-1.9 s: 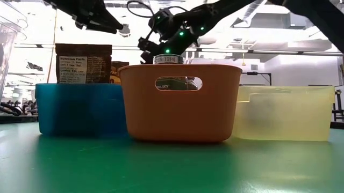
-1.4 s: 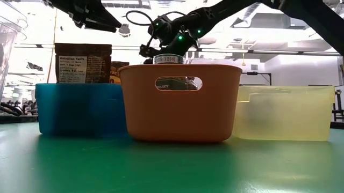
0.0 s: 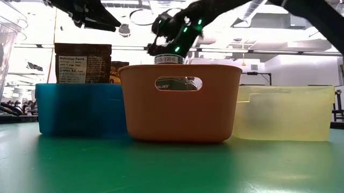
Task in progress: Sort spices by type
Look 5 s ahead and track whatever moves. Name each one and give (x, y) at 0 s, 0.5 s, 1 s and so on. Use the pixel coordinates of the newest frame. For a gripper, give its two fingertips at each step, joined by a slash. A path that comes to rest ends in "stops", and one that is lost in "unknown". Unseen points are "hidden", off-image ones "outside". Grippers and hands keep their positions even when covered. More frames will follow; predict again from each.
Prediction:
spice tin with red lid: hidden hidden (249, 54) (269, 88) (265, 108) stops
robot's left gripper: (116, 28)/(120, 24) (115, 28)/(119, 25) (117, 24)/(122, 18) (122, 17)/(124, 7) (125, 11)/(126, 2) (111, 13)/(110, 4) (101, 24)/(97, 12) (93, 29)/(88, 18) (86, 26)/(73, 12) (79, 15)/outside (72, 17)/outside
robot's right gripper: (154, 88)/(158, 89) (192, 43)/(193, 49) (243, 36)/(238, 47) (259, 77)/(251, 83) (258, 70)/(249, 78) (270, 28)/(262, 41) (284, 23)/(275, 37) (298, 5)/(286, 22) (287, 11)/(278, 28) (291, 8)/(277, 27) (295, 15)/(278, 34)

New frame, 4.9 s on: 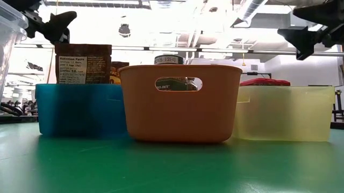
robot's left gripper: (75, 16)/outside (75, 25)/(50, 6) (76, 40)/(54, 25) stops

